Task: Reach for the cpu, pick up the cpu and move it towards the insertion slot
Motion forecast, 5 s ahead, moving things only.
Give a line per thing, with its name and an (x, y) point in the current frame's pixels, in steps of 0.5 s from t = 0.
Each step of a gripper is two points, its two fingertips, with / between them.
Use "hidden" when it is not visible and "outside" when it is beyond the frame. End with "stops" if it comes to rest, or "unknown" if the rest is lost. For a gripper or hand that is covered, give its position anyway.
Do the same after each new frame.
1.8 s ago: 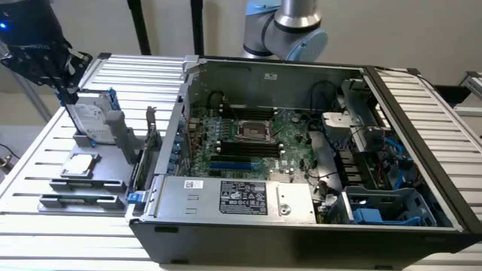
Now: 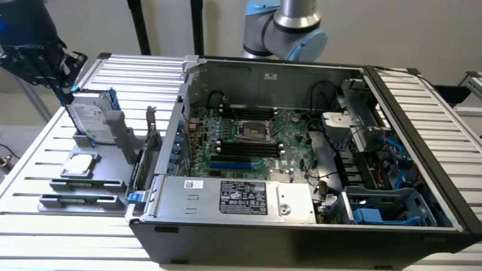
gripper: (69, 102)/(68, 102) (57, 103)/(57, 103) (48, 104)/(48, 104) (44, 105)/(44, 105) (45, 106)/(43, 106) (51, 108)/(34, 107) (57, 111)/(27, 110) (65, 113)/(28, 112) (69, 117)/(30, 116) (71, 120)/(33, 119) (73, 124)/(36, 123)

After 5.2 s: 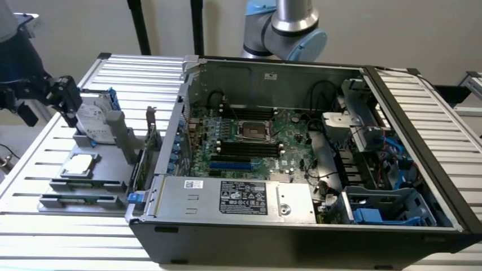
gripper: (73, 126)/(37, 125) (75, 130)/(39, 129) (77, 134)/(41, 133) (78, 138)/(43, 137) (81, 141)/(46, 140) (83, 144)/(49, 144) (85, 148)/(52, 147) (87, 150)/(54, 150) (89, 153)/(56, 153) (90, 156)/(58, 155) (92, 159)/(60, 158)

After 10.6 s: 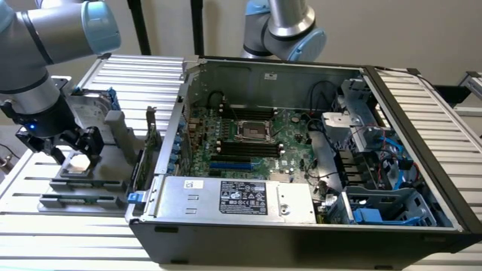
silver square CPU: (79, 164) (79, 164) (79, 164) (79, 164) (79, 164) (79, 164) (78, 162) (75, 158) (70, 151) (66, 143) (63, 135)
gripper: (94, 162)/(64, 162) (95, 162)/(64, 161) (95, 162)/(64, 162) (95, 162)/(65, 162) (94, 163)/(67, 162) (93, 163)/(68, 162) (91, 163)/(70, 162) (88, 158)/(67, 158) (84, 152)/(63, 151) (81, 145)/(58, 145) (78, 138)/(55, 137)

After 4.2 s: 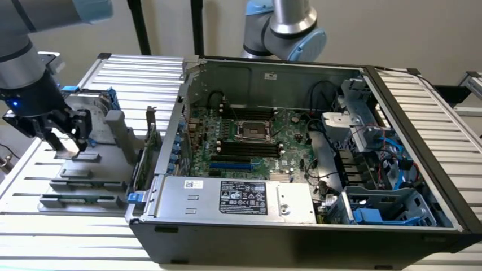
silver square CPU: (69, 148) (64, 140) (63, 132) (67, 124) (74, 116) (82, 108) (91, 101) (104, 98) (118, 97) (133, 96) (146, 95)
gripper: (83, 149)/(61, 149) (80, 142)/(57, 142) (78, 135)/(54, 134) (83, 127)/(58, 126) (91, 118)/(65, 118) (99, 109)/(73, 109) (109, 101)/(82, 101) (122, 100)/(95, 99) (135, 98)/(108, 98) (149, 97)/(122, 97) (162, 97)/(135, 96)

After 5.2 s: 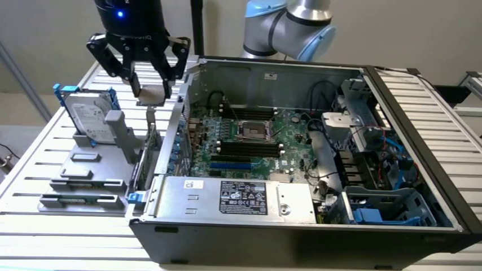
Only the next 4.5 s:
silver square CPU: (151, 95) (165, 94) (179, 94) (193, 94) (207, 95) (219, 93) (229, 91) (239, 89) (249, 86) (253, 81)
gripper: (168, 96)/(141, 96) (181, 96)/(154, 95) (195, 96)/(168, 95) (208, 96)/(181, 96) (221, 97)/(195, 96) (235, 97)/(208, 96) (246, 95)/(221, 94) (255, 91)/(230, 91) (262, 87)/(237, 86) (265, 83)/(242, 82)

